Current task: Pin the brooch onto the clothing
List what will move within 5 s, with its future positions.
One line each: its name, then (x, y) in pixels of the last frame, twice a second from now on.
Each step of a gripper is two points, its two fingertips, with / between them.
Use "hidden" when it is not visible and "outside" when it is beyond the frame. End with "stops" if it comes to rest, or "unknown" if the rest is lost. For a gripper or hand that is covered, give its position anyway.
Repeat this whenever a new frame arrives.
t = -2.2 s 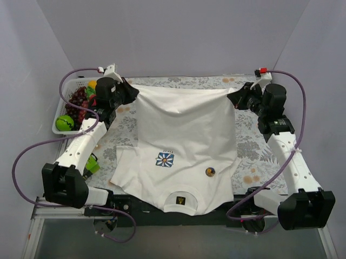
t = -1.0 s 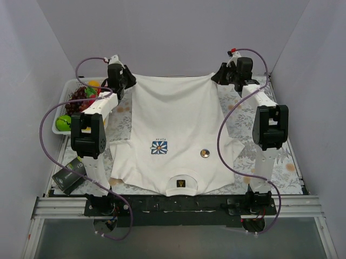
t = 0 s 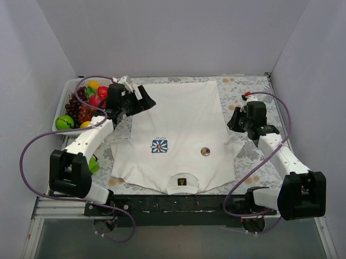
robot's left gripper: (141, 109)/(155, 103) (159, 138)/(175, 134) (160, 146)/(176, 142) (158, 149)/(174, 144) (156, 148)/(173, 144) (157, 144)/(174, 140) (152, 151)/(169, 147) stops
robot's right gripper: (228, 123)/(231, 124) (235, 142)/(235, 142) (237, 144)/(237, 144) (245, 143)/(245, 143) (252, 138)/(252, 138) (228, 134)/(233, 134) (219, 146)/(224, 146) (240, 150)/(240, 150) (239, 152)/(239, 152) (239, 153)/(239, 153) (256, 157)/(256, 157)

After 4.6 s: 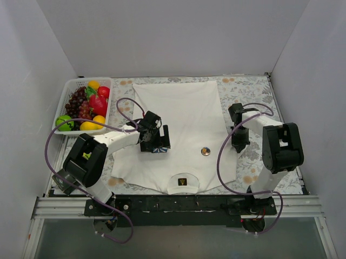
robot's left gripper: (153, 151)/(170, 148) (152, 151)/(169, 147) (153, 147)/(170, 143) (133, 140)/(150, 132) (117, 143)/(126, 137) (117, 151)/(119, 150) (114, 150)/(115, 150) (110, 151)/(111, 151) (131, 139)/(132, 139) (151, 143)/(166, 139) (149, 155)/(164, 150)
robot's right gripper: (240, 153)/(240, 153) (256, 156)/(256, 156) (235, 136)/(235, 136) (207, 144)/(207, 144) (210, 143)/(210, 143) (213, 143)/(213, 143) (212, 143)/(212, 143) (213, 143)/(213, 143) (213, 144)/(213, 144) (203, 144)/(209, 143) (194, 155)/(204, 151)

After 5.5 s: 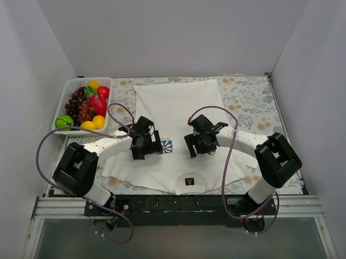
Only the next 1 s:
robot's left gripper: (144, 158)/(161, 152) (143, 120)/(161, 117) (132, 113)/(149, 110)
robot's right gripper: (191, 157)/(204, 152) (192, 131)/(207, 125) (202, 126)/(218, 120)

